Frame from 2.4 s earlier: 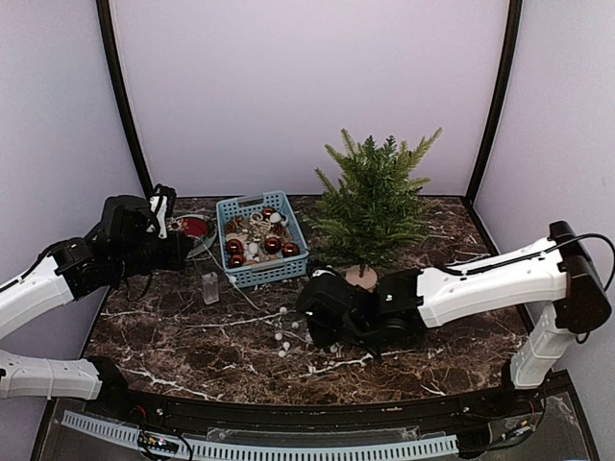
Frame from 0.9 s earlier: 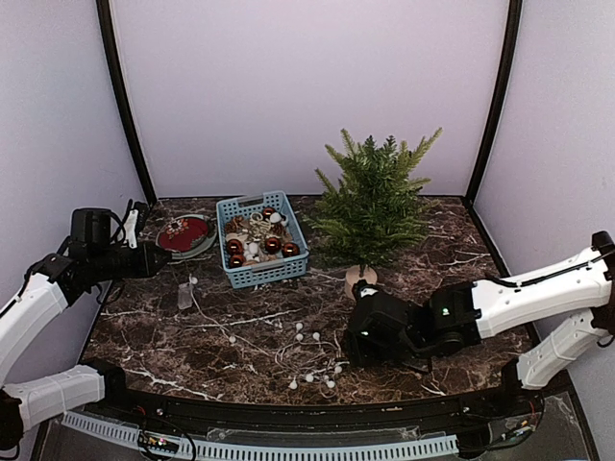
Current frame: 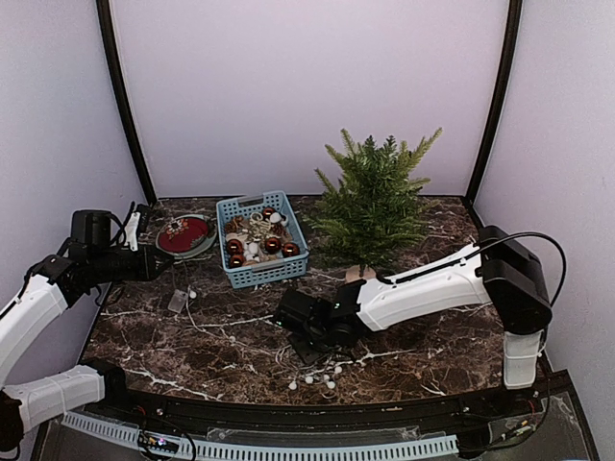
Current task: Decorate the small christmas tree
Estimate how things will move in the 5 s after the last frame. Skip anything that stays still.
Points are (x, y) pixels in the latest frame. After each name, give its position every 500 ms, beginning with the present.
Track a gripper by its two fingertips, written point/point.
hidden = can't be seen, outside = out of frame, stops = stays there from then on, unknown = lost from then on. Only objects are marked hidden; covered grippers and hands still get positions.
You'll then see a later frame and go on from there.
white globe string lights: (269, 344) (266, 327) (293, 280) (299, 270) (286, 307) (288, 331) (286, 333) (303, 334) (306, 333) stops
left gripper: (175, 258)/(175, 261) (166, 258)/(166, 261) (145, 241)/(145, 244) (115, 242)/(115, 245) (101, 247)/(101, 250) (123, 230)/(123, 233) (161, 226)/(161, 229) (209, 228)/(209, 230) (242, 234)/(242, 237) (249, 237)/(249, 240) (250, 233)/(250, 236)
right gripper: (300, 356)/(310, 363) (321, 339)/(326, 342) (384, 297)/(387, 299) (428, 266)/(429, 269) (444, 270)/(445, 273) (411, 300)/(413, 307) (307, 319)/(316, 328) (232, 287)/(247, 301) (234, 264)/(243, 273) (240, 264)/(244, 271) (229, 274)/(234, 280)

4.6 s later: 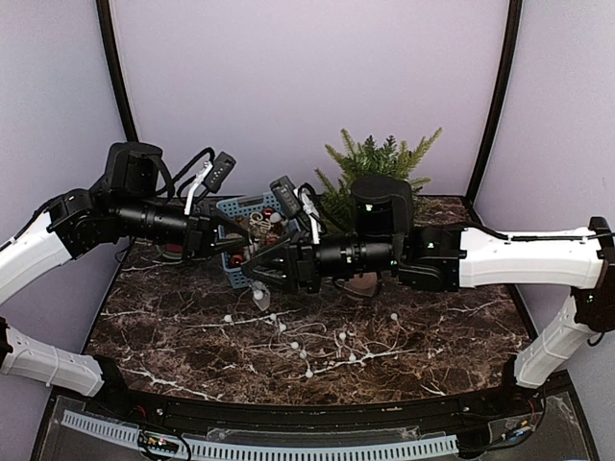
white globe string lights: (307, 333) (307, 333) (304, 332) (298, 329) (299, 327) (302, 322) (308, 328) (314, 343) stops
left gripper: (249, 237)/(249, 240) (251, 232)/(251, 234) (246, 210)/(246, 213) (240, 189)/(240, 193) (229, 189)/(229, 193) (214, 195)/(214, 198) (222, 232)/(221, 236) (244, 289)/(240, 294) (262, 284)/(267, 299) (279, 261)/(290, 288) (291, 266)/(290, 281)
right gripper: (241, 266)/(245, 273) (224, 276)/(230, 282) (221, 293)/(225, 299) (222, 315)/(224, 320) (246, 311)/(247, 315) (275, 290)/(276, 294) (289, 288)/(290, 291) (288, 291)/(289, 295) (288, 289)/(289, 293) stops

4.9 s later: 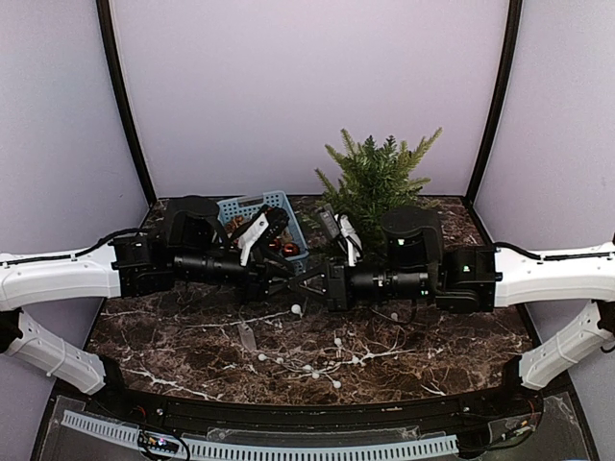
white globe string lights: (315, 344) (309, 339) (304, 333) (298, 328) (308, 308) (366, 289) (391, 285) (399, 290) (398, 299) stops
left gripper: (293, 268)/(292, 283) (281, 258)/(280, 269) (268, 247)/(268, 254) (256, 236)/(256, 239) (252, 216)/(252, 219) (301, 203)/(301, 206) (326, 187)/(326, 190) (341, 206)/(341, 208) (340, 226)/(339, 229) (292, 222)/(309, 243) (306, 277)/(315, 287)
right gripper: (287, 281)/(288, 285) (280, 303)/(283, 308) (273, 326)/(277, 331) (268, 344)/(274, 350) (319, 281)/(319, 285) (387, 246)/(388, 250) (419, 232)/(420, 236) (433, 236)/(434, 240) (435, 239)/(436, 243) (435, 235)/(436, 239) (436, 227)/(437, 231)

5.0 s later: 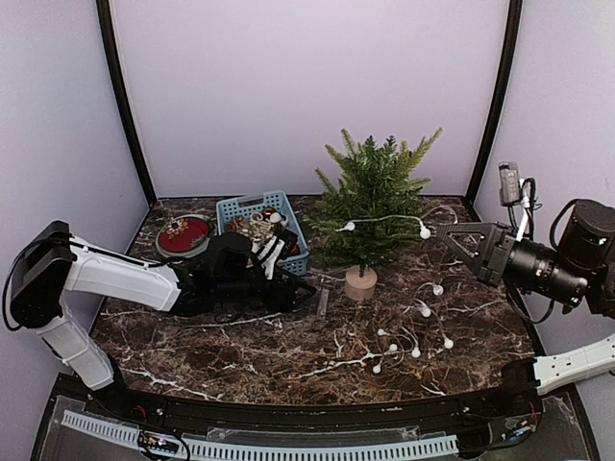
white globe string lights: (401, 298) (401, 298) (398, 300) (399, 304) (401, 309) (400, 312) (393, 313) (388, 316) (383, 319) (381, 320) (377, 319)
left gripper: (307, 282)/(316, 291) (328, 289)/(329, 293) (320, 247)/(320, 250) (324, 231)/(324, 234) (329, 233)/(329, 236) (326, 235)/(327, 240) (321, 240)/(324, 250) (323, 248)/(328, 257) (326, 256)/(331, 265) (322, 252)/(327, 258) (311, 244)/(312, 248)
right gripper: (436, 227)/(437, 230) (440, 224)/(441, 228) (443, 218)/(444, 222) (446, 224)/(447, 227) (452, 237)/(453, 240) (455, 248)/(456, 252) (443, 250)/(444, 253) (430, 256)/(431, 260) (418, 263)/(418, 267) (407, 268)/(408, 271) (391, 271)/(392, 275)

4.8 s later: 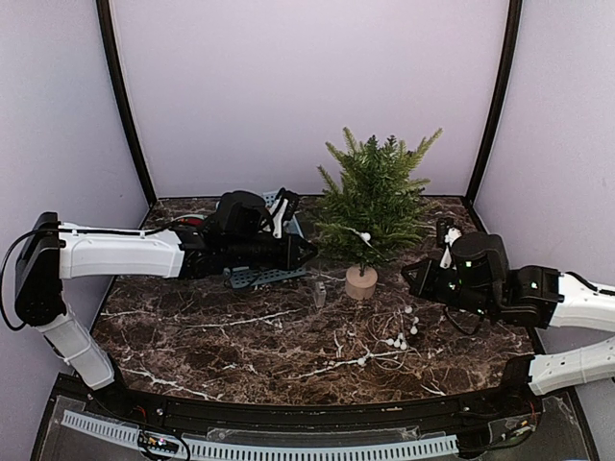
white globe string lights: (381, 320) (372, 317) (365, 318) (363, 319) stops
small christmas tree with wooden base: (371, 209) (364, 211) (358, 211) stops
left gripper: (316, 248)/(318, 253) (304, 239)/(305, 243) (302, 229)/(302, 232) (280, 228)/(287, 238) (310, 276)/(334, 295) (351, 283)/(379, 302) (365, 286)/(380, 298) (371, 294)/(371, 298) stops
right gripper: (401, 269)/(402, 273) (380, 274)/(381, 278) (370, 273)/(371, 277) (365, 276)/(366, 280) (364, 274)/(365, 277) (364, 270)/(365, 274) (366, 267)/(369, 272) (370, 267)/(375, 274) (377, 298)/(384, 310) (373, 311)/(382, 325) (366, 315)/(373, 329)

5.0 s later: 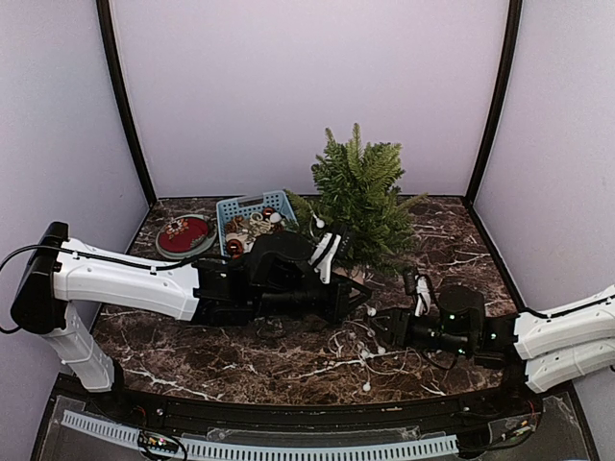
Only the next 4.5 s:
left gripper: (372, 291)/(372, 295) (372, 291)/(372, 295) (371, 288)/(371, 292) (370, 287)/(370, 291) (363, 284)/(363, 288) (353, 277)/(353, 281) (344, 274)/(344, 278) (334, 276)/(334, 279) stops
right gripper: (367, 315)/(374, 328) (351, 318)/(363, 330) (355, 324)/(359, 331) (356, 322)/(357, 328) (371, 311)/(372, 315) (396, 311)/(397, 315) (407, 326)/(410, 332) (406, 326)/(412, 334) (379, 316)/(386, 324) (348, 326)/(358, 338)

